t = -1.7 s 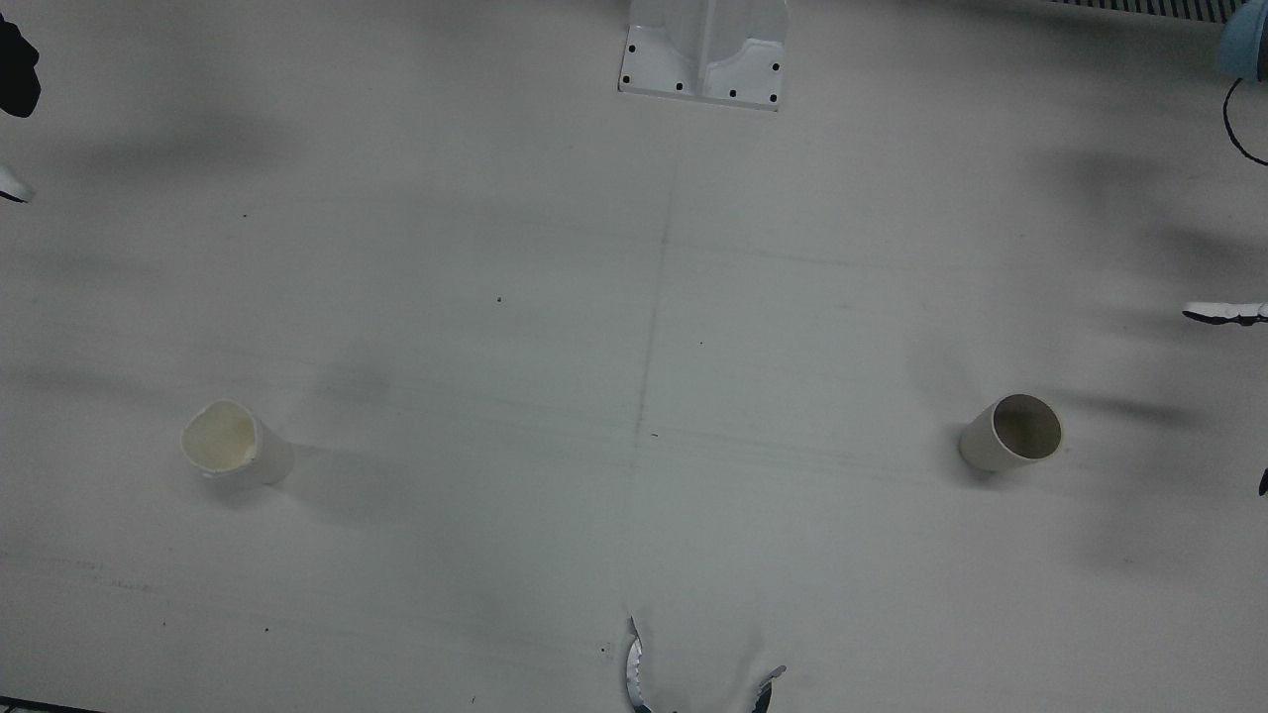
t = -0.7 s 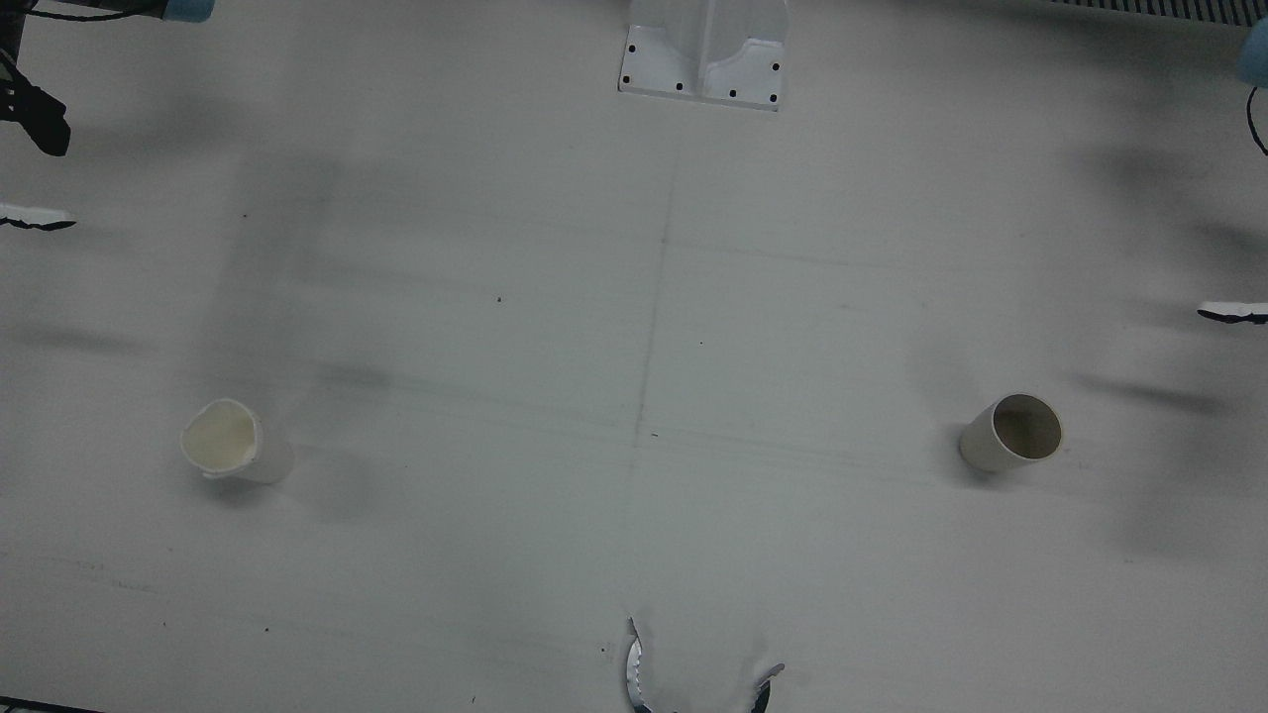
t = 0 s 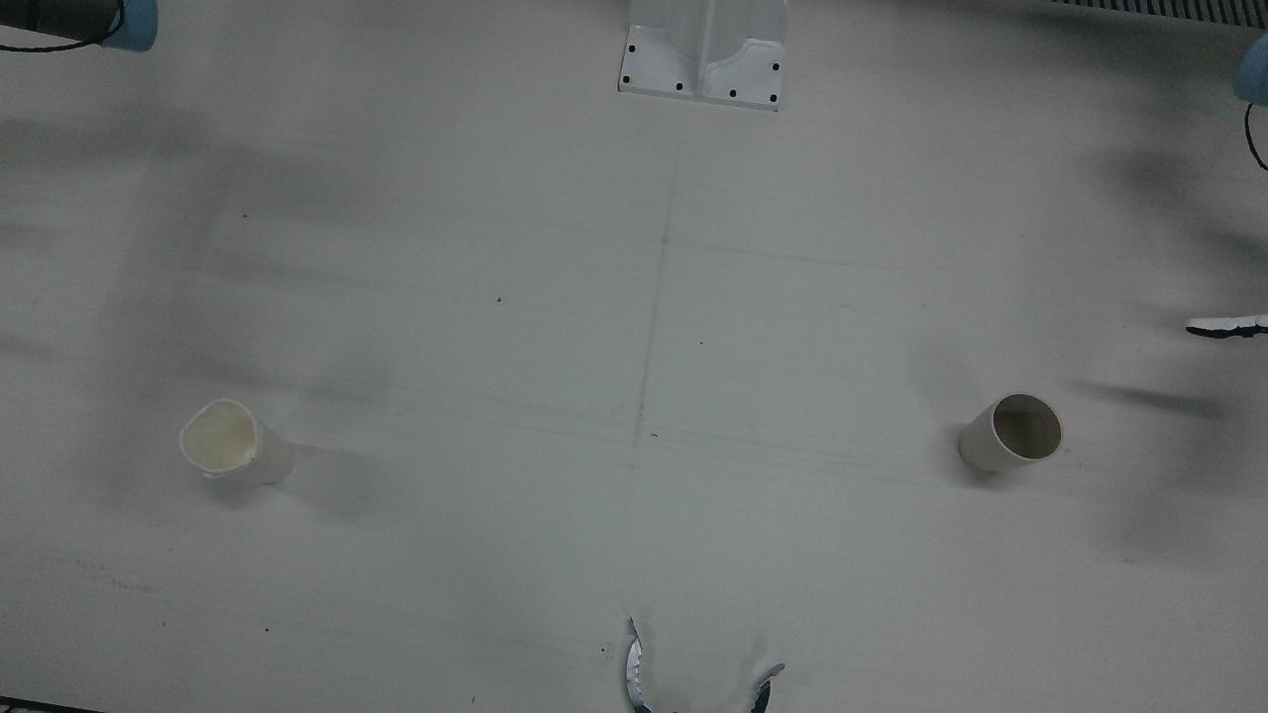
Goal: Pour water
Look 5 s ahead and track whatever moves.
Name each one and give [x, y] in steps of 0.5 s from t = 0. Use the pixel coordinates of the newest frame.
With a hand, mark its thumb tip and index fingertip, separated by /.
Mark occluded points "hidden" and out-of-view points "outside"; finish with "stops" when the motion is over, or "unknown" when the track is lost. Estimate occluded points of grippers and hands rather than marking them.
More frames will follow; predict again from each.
beige cup: [1010, 434] [1010, 434] [1010, 434] [1010, 434] [1010, 434] [1010, 434] [1010, 434] [1012, 429] [1016, 423] [1031, 417] [1043, 411]
right robot hand: [1187, 327]/[1266, 503] [1118, 343]/[1184, 502] [1049, 359]/[1100, 501] [1024, 371]/[1069, 509] [1004, 382]/[1043, 517] [996, 383]/[1033, 517] [990, 383]/[1026, 515] [983, 383]/[1008, 487] [976, 385]/[987, 451] [984, 397]/[996, 442] [991, 405]/[1003, 435]

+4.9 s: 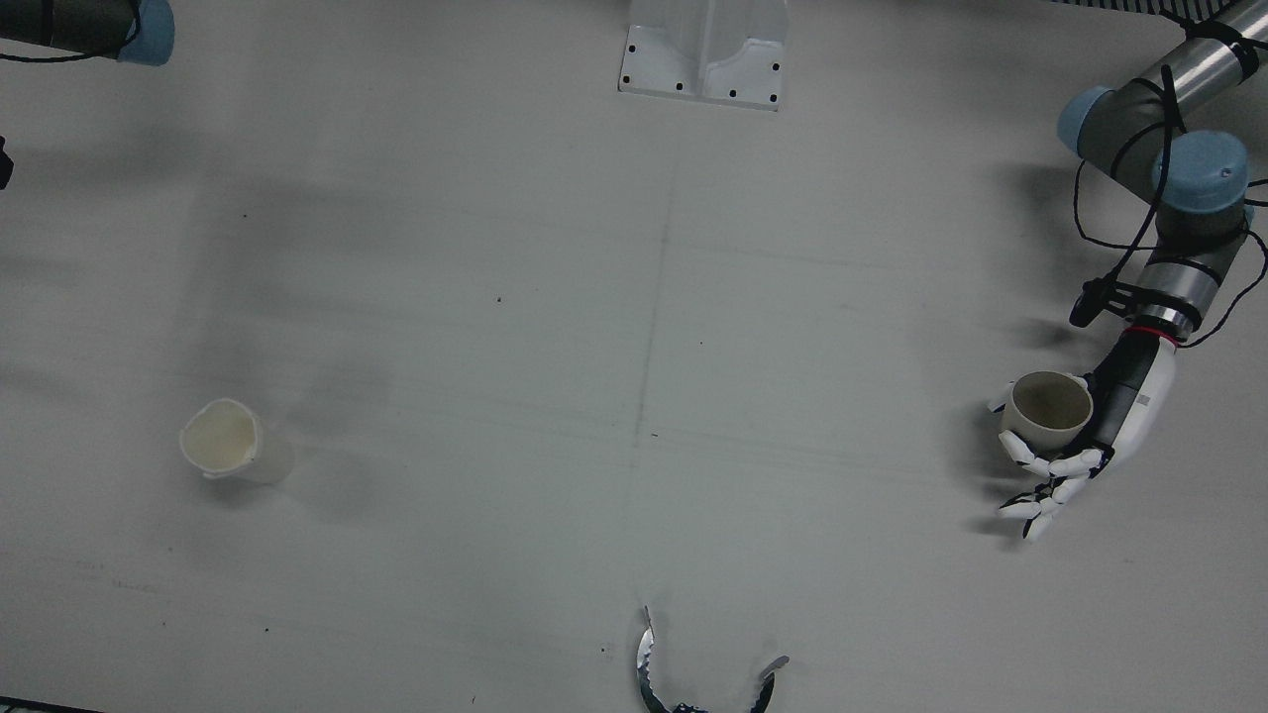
left robot hand: outside outside outside [188, 380]/[42, 529] [213, 370]/[28, 517] [229, 374]/[52, 511] [244, 381]/[83, 506] [258, 388]/[115, 501] [265, 400]/[120, 511] [280, 409]/[155, 519] [297, 418]/[196, 527]

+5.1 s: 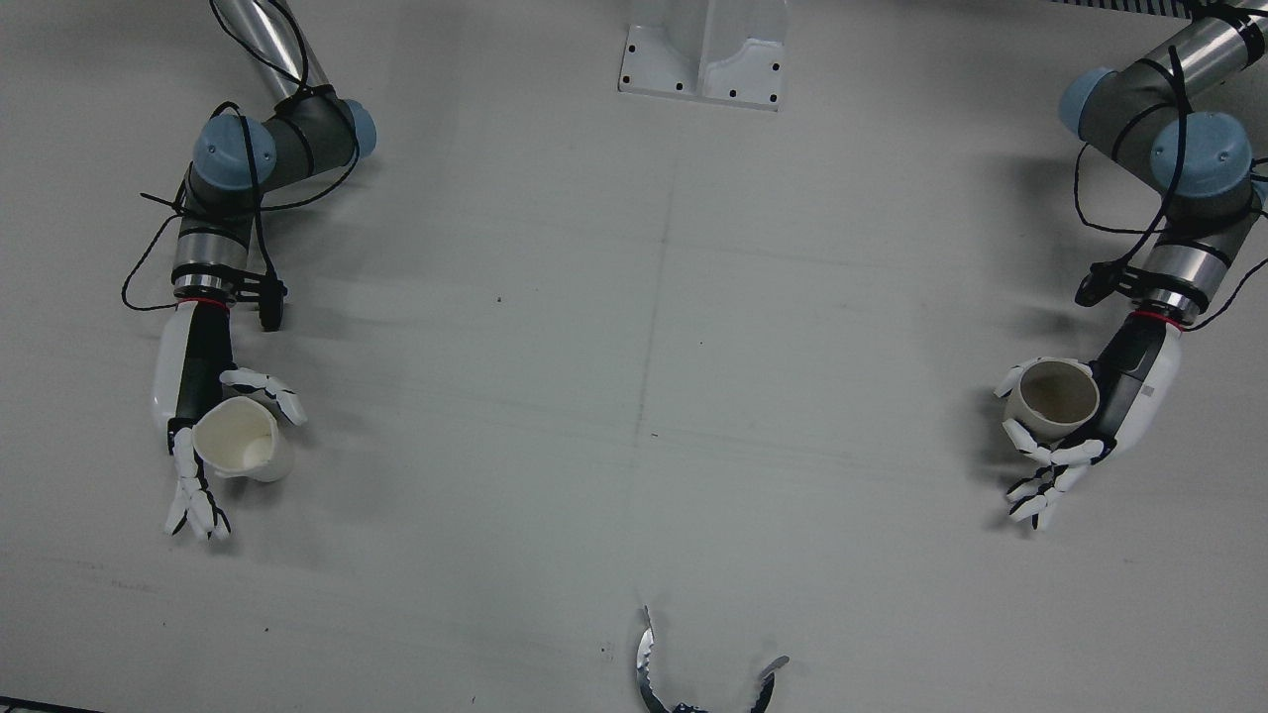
white paper cup: [244, 440] [247, 431] [239, 416] [229, 399] [202, 379] [213, 342] [310, 272] [406, 202] [462, 163] [433, 189] [385, 223]
beige cup: [1050, 402] [1050, 402] [1048, 400] [1045, 397] [967, 373] [867, 341] [773, 309] [679, 277] [615, 256] [618, 259] [643, 271]
left robot hand: [301, 420]/[206, 529] [296, 423]/[264, 491] [290, 411]/[269, 463] [283, 396]/[265, 437] [261, 377]/[241, 417] [271, 341]/[256, 383] [349, 275]/[357, 317] [428, 208]/[457, 251] [472, 170]/[511, 222] [442, 194]/[468, 272] [398, 227]/[406, 323]
right robot hand: [997, 392]/[1005, 424] [997, 392]/[1005, 424] [994, 390]/[1002, 421] [991, 387]/[999, 419] [929, 363]/[922, 392] [843, 331]/[822, 357] [753, 295]/[728, 324] [663, 260]/[634, 290] [603, 237]/[572, 268] [606, 239]/[574, 271] [631, 251]/[598, 283]

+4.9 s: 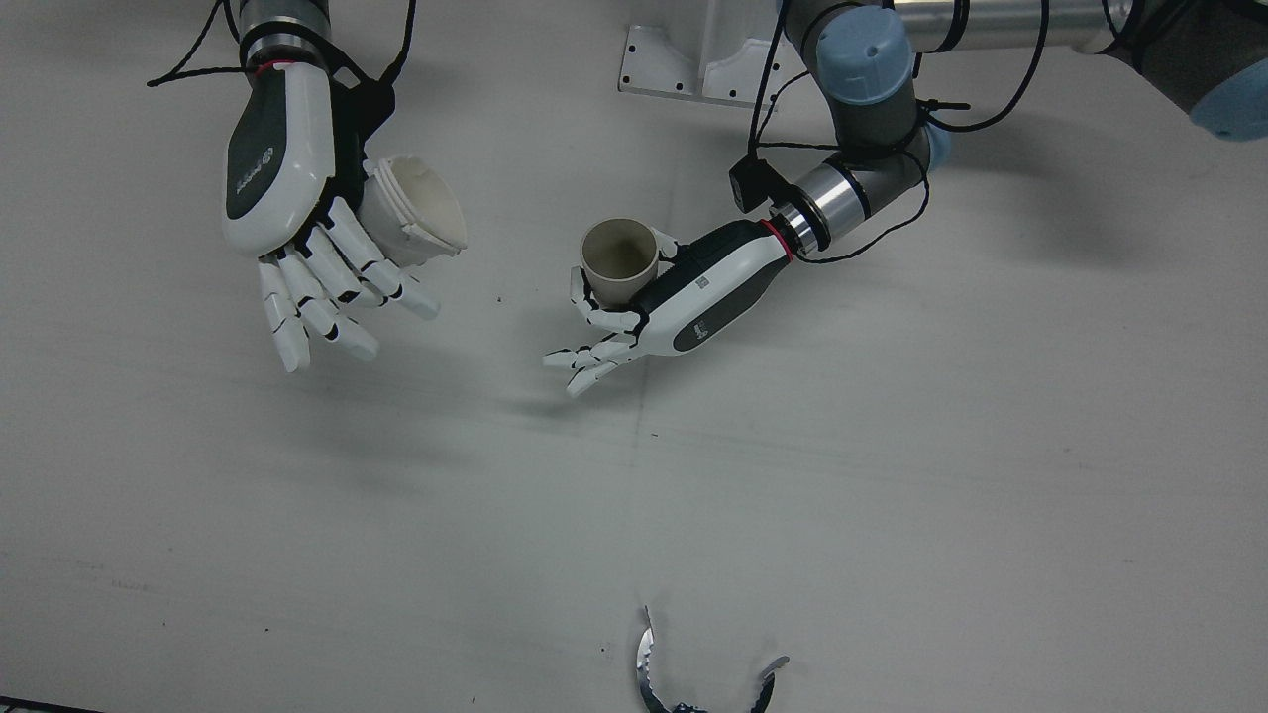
white paper cup: [410, 210] [296, 269] [181, 329] [152, 345] [131, 356] [124, 355] [126, 346] [127, 339] [131, 343] [157, 393] [151, 419]
beige cup: [620, 261] [724, 303] [828, 345] [850, 353] [862, 358] [869, 360] [872, 360] [874, 361] [874, 362] [879, 357] [976, 386]
left robot hand: [418, 212]/[434, 311] [326, 278]/[309, 364] [234, 344]/[184, 417] [206, 361]/[168, 418] [184, 373]/[163, 414] [174, 374]/[157, 411] [174, 368]/[151, 411] [175, 362]/[134, 420] [180, 359]/[85, 454] [194, 326]/[58, 434] [185, 289]/[40, 413]
right robot hand: [608, 242]/[577, 273] [710, 283]/[675, 318] [811, 325]/[773, 362] [833, 333]/[795, 373] [846, 337]/[809, 379] [853, 339]/[816, 382] [856, 339]/[818, 382] [858, 339]/[820, 382] [858, 338]/[821, 382] [863, 335]/[826, 377] [947, 367]/[926, 408]

